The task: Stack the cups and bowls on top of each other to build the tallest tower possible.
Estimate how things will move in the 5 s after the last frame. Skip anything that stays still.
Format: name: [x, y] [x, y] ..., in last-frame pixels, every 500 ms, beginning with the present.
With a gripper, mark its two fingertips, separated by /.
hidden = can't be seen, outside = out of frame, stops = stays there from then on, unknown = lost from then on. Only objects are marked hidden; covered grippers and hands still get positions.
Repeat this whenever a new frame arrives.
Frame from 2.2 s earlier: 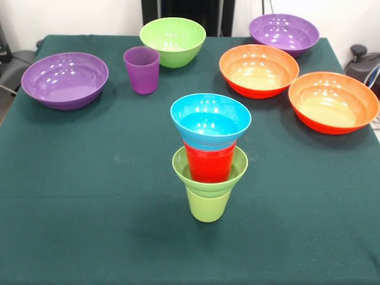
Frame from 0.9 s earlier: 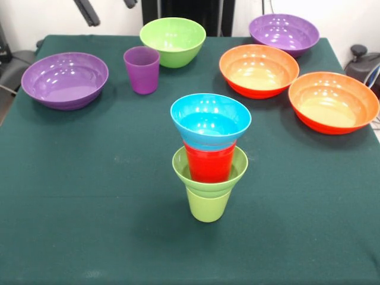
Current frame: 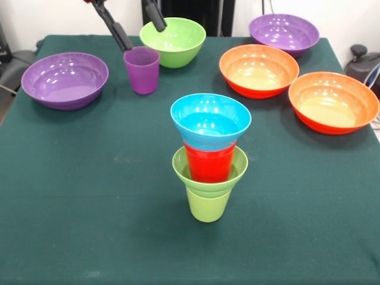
gripper: [161, 27]/[136, 41] [164, 53]/[141, 68] [162, 64]/[141, 78] [145, 63]/[124, 76] [135, 62]/[114, 74] [131, 59]/[111, 71] [128, 56]/[109, 67] [126, 55]/[107, 65] [125, 56]/[106, 66] [136, 65]/[117, 73] [146, 64]/[128, 73]

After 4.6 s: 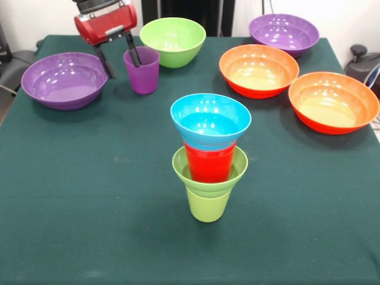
purple plastic cup: [142, 70] [142, 70] [142, 70] [142, 70] [142, 70] [142, 70] [142, 70] [142, 71] [141, 72] [141, 72] [132, 65]
gripper: [138, 65]/[119, 74] [147, 63]/[130, 72] [147, 58]/[130, 67] [146, 56]/[129, 65] [143, 57]/[126, 65] [141, 58]/[124, 66] [139, 61]/[121, 69] [132, 70]/[124, 74] [128, 74]/[128, 74] [129, 74]/[129, 74] [120, 60]/[120, 60]

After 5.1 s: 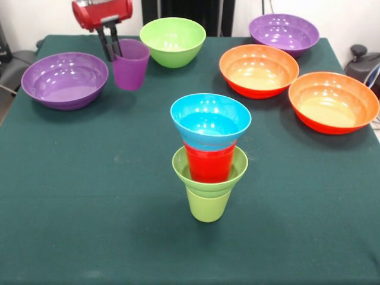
purple plastic cup: [131, 64] [122, 53] [139, 35] [163, 26] [189, 21] [188, 31] [186, 36] [192, 36] [208, 40] [217, 53] [209, 69]
gripper: [117, 57]/[117, 57] [107, 42]/[107, 42] [127, 23]/[127, 23] [165, 13]/[165, 13] [176, 16]/[176, 16] [171, 28]/[171, 28] [169, 34]/[169, 34] [176, 31]/[176, 31] [194, 37]/[194, 37] [205, 52]/[205, 52] [189, 71]/[189, 71]

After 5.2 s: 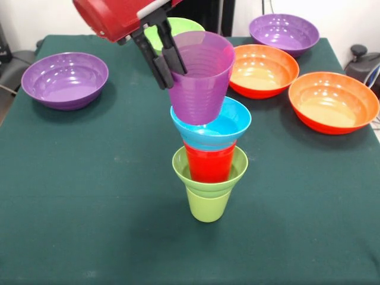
purple plastic cup: [199, 77] [192, 81] [204, 78] [221, 73] [225, 71] [222, 74] [225, 79] [229, 83] [229, 84] [224, 82] [226, 83]
gripper: [180, 78]/[180, 78] [172, 84]/[172, 84] [183, 80]/[183, 80] [206, 73]/[206, 73] [204, 72]/[204, 72] [200, 75]/[200, 75] [205, 79]/[205, 79] [210, 84]/[210, 84] [210, 83]/[210, 83] [203, 81]/[203, 81] [207, 83]/[207, 83]

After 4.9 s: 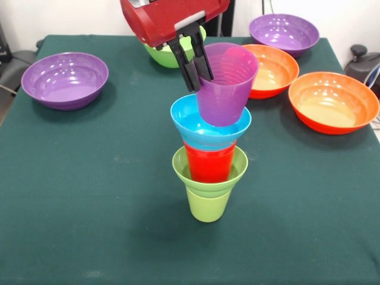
purple plastic cup: [226, 83] [229, 85] [229, 88] [229, 88] [230, 90] [227, 91] [216, 92] [206, 93] [199, 94] stops
gripper: [206, 83]/[206, 83] [211, 85]/[211, 85] [212, 88]/[212, 88] [212, 88]/[212, 88] [212, 90]/[212, 90] [211, 91]/[211, 91] [196, 92]/[196, 92] [177, 92]/[177, 92] stops

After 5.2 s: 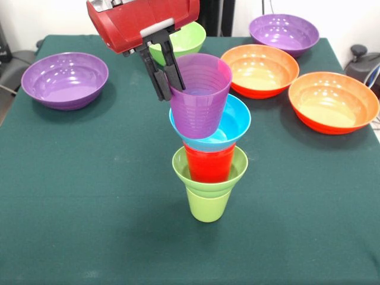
purple plastic cup: [199, 94] [201, 94] [202, 93] [202, 93] [203, 96] [205, 97] [207, 97] [208, 99] [207, 101] stops
gripper: [177, 93]/[177, 93] [180, 92]/[180, 92] [180, 91]/[180, 91] [181, 92]/[181, 92] [181, 95]/[181, 95] [184, 95]/[184, 95] [186, 95]/[186, 95] [188, 97]/[188, 97] [185, 101]/[185, 101] stops

